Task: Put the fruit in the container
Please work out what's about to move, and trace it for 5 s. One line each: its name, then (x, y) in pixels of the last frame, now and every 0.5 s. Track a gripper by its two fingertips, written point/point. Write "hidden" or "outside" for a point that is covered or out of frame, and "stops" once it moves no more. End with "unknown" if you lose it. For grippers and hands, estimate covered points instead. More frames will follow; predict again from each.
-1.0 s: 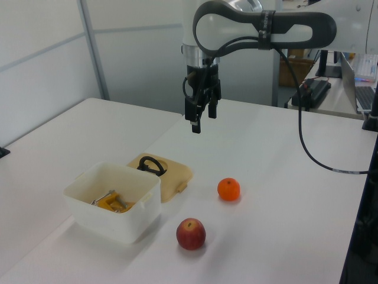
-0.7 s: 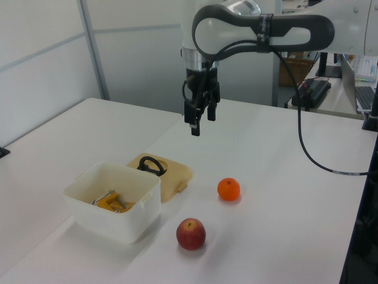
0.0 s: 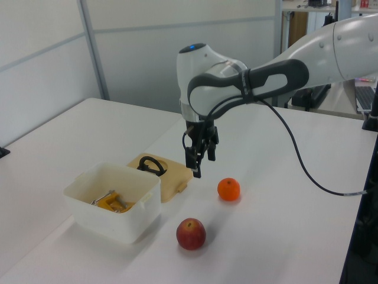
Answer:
orange: (229, 189) (229, 189) (229, 189) (229, 189) (225, 182) (208, 156) (161, 150) (132, 190) (136, 202) stops
gripper: (212, 160)/(198, 176) (215, 168)/(203, 185) (229, 168)/(217, 185) (237, 177)/(226, 196) (239, 184)/(229, 201) (220, 150)/(205, 161) (171, 152)/(150, 159) (144, 183)/(119, 192) (168, 172)/(145, 189) (192, 203)/(175, 225) (201, 220)/(185, 244)

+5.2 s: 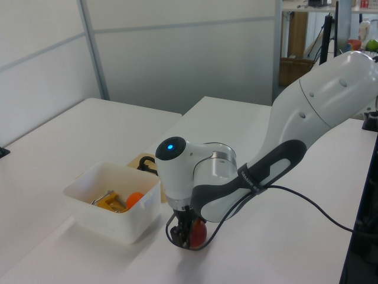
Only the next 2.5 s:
red apple: (192, 233) (158, 193) (138, 177) (121, 193) (99, 203) (88, 205)
gripper: (202, 223)/(187, 245) (167, 181)/(145, 197) (153, 175)/(128, 186) (159, 165)/(134, 180) (203, 140)/(187, 160) (210, 134)/(194, 152)

